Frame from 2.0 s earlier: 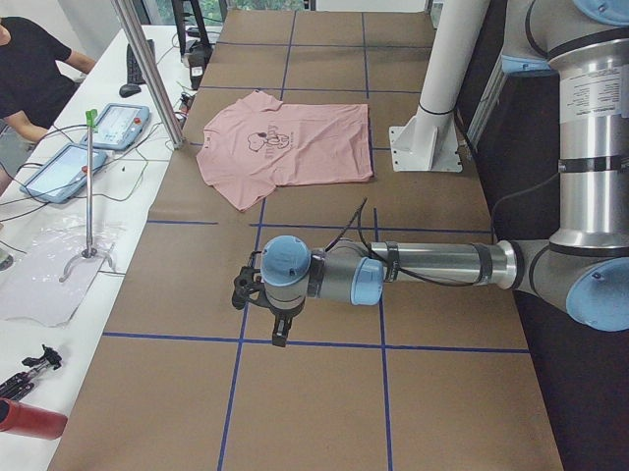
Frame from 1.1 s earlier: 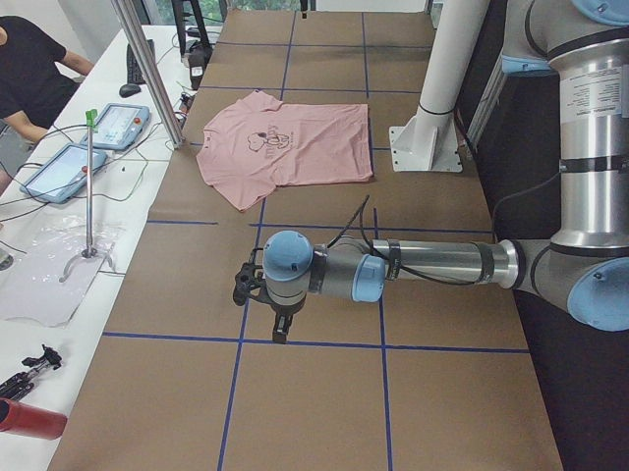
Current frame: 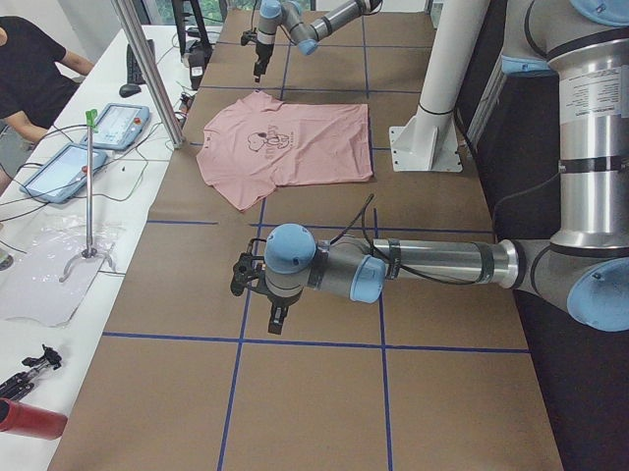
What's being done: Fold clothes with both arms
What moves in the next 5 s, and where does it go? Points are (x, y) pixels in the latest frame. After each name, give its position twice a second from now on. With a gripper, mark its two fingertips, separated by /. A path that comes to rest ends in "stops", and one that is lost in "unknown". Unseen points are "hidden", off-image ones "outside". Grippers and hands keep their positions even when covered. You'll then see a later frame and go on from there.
robot's left gripper: (277, 323)/(286, 289) (278, 319)/(287, 285) (278, 319)/(287, 284) (278, 319)/(287, 284) (278, 318)/(287, 284) (278, 312)/(287, 278) (271, 300)/(281, 266) (253, 246)/(260, 216) (239, 219)/(244, 198) (233, 218)/(237, 202) (239, 219)/(242, 208)
robot's right gripper: (256, 85)/(262, 78) (253, 90)/(258, 84) (254, 94)/(258, 87) (255, 93)/(257, 90) (250, 93)/(251, 93) (246, 107)/(246, 106) (241, 117)/(245, 111) (248, 101)/(253, 92) (269, 80)/(273, 74) (274, 75)/(278, 70) (274, 75)/(278, 69)

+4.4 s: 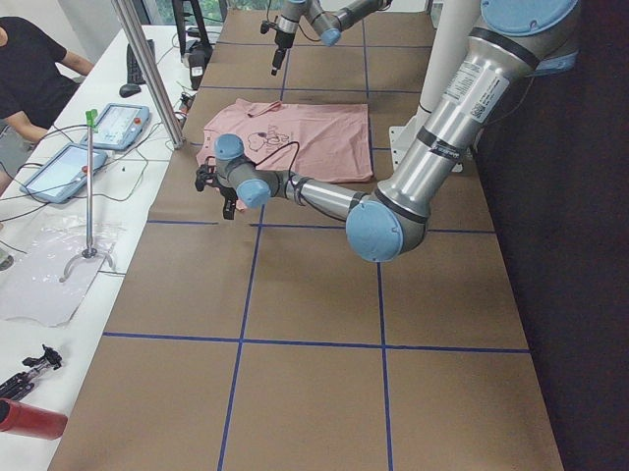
robot's left gripper: (231, 219)/(236, 201) (239, 218)/(242, 206) (240, 212)/(240, 211) (239, 205)/(239, 204) (239, 212)/(241, 202) (240, 214)/(242, 203) (241, 213)/(243, 204) (242, 205)/(242, 204) (246, 172)/(246, 172) (246, 159)/(246, 159) (242, 155)/(242, 154)

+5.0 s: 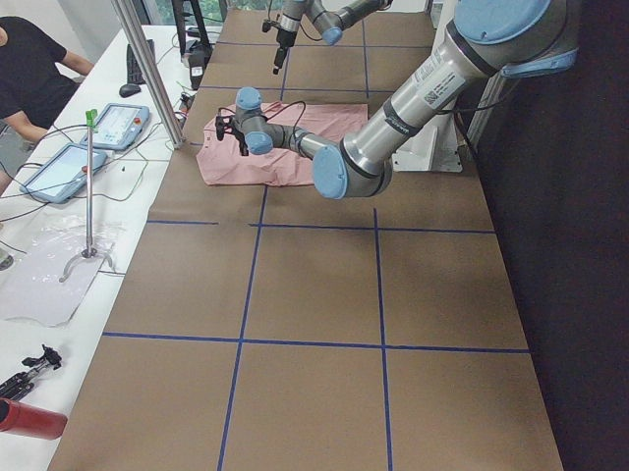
robot's left gripper: (242, 154)/(242, 153) (265, 145)/(264, 130) (294, 145)/(290, 122) (297, 152)/(292, 129) (297, 153)/(291, 130) (297, 154)/(291, 131) (298, 153)/(292, 130) (332, 155)/(324, 135) (373, 175)/(362, 160) (381, 181)/(372, 169) (377, 182)/(370, 172)
robot's right gripper: (275, 75)/(279, 70) (286, 80)/(292, 76) (331, 92)/(337, 87) (359, 105)/(366, 99) (361, 109)/(368, 104) (361, 110)/(368, 105) (364, 108)/(364, 108) stops

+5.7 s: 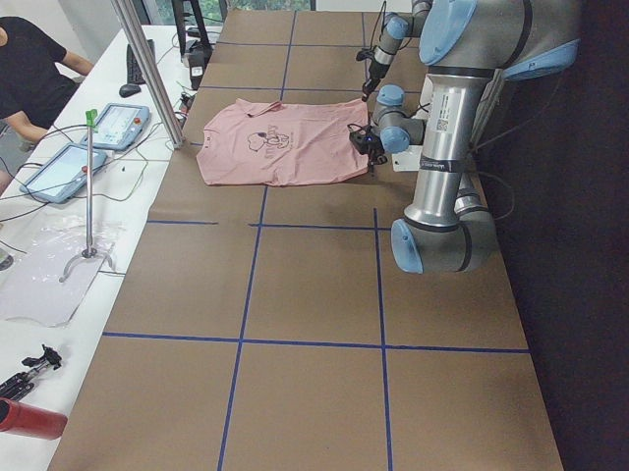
pink printed T-shirt: (283, 143) (295, 141) (292, 141) (281, 143) (271, 144) (270, 143) (268, 141) stops
robot's left gripper: (369, 166)/(369, 166) (383, 155)/(383, 155) (358, 144)/(358, 144) (296, 152)/(296, 151) (255, 154)/(255, 154) (235, 165)/(235, 165) (231, 174)/(230, 171) (232, 175)/(231, 169) stops
robot's right gripper: (363, 102)/(363, 102) (381, 90)/(381, 90) (353, 79)/(353, 79) (303, 82)/(303, 82) (268, 86)/(268, 86) (255, 98)/(255, 98) (249, 97)/(249, 97) (248, 96)/(248, 95) (251, 93)/(254, 88) (288, 92)/(294, 88) (302, 101)/(308, 97)

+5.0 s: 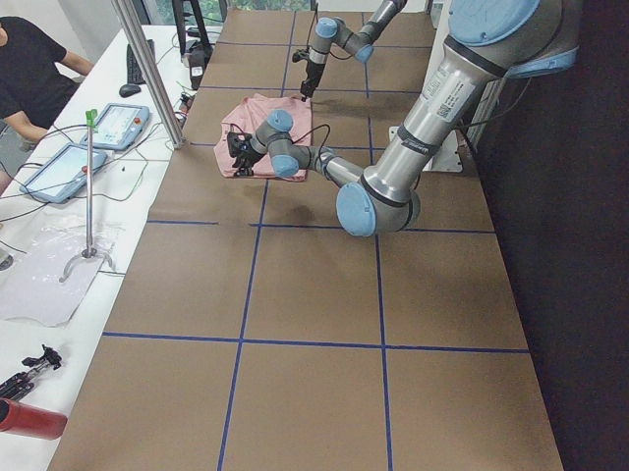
pink printed T-shirt: (265, 138) (265, 138) (265, 138) (265, 138) (291, 129) (326, 117) (343, 115) (351, 116) (350, 116) (349, 117) (343, 121)
robot's left gripper: (236, 176)/(234, 168) (236, 177)/(234, 168) (236, 177)/(234, 169) (236, 177)/(234, 169) (237, 176)/(235, 167) (244, 168)/(243, 159) (270, 154)/(267, 143) (327, 155)/(321, 144) (338, 162)/(332, 152) (334, 163)/(329, 155) (326, 162)/(326, 162)
robot's right gripper: (302, 102)/(308, 98) (304, 104)/(310, 100) (305, 104)/(311, 99) (308, 102)/(308, 102) (325, 91)/(325, 91) (387, 77)/(387, 77) (396, 87)/(398, 83) (335, 79)/(344, 75) (309, 85)/(319, 81) stops

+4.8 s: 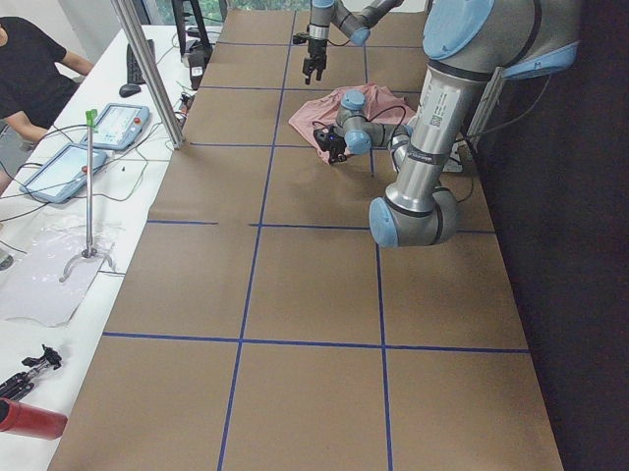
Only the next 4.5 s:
pink printed T-shirt: (349, 117) (336, 127) (322, 137) (301, 146) (284, 153) stops
robot's left gripper: (331, 163)/(330, 161) (310, 160)/(310, 160) (255, 159)/(255, 158) (218, 163)/(217, 162) (238, 158)/(235, 145) (242, 158)/(239, 145) (244, 159)/(241, 146) (261, 158)/(257, 145) (318, 164)/(311, 152) (338, 176)/(329, 165)
robot's right gripper: (307, 86)/(317, 82) (308, 88)/(318, 84) (308, 88)/(318, 85) (310, 94)/(320, 91) (323, 124)/(334, 119) (325, 132)/(334, 127) (329, 132)/(331, 130) (330, 126)/(330, 126) stops

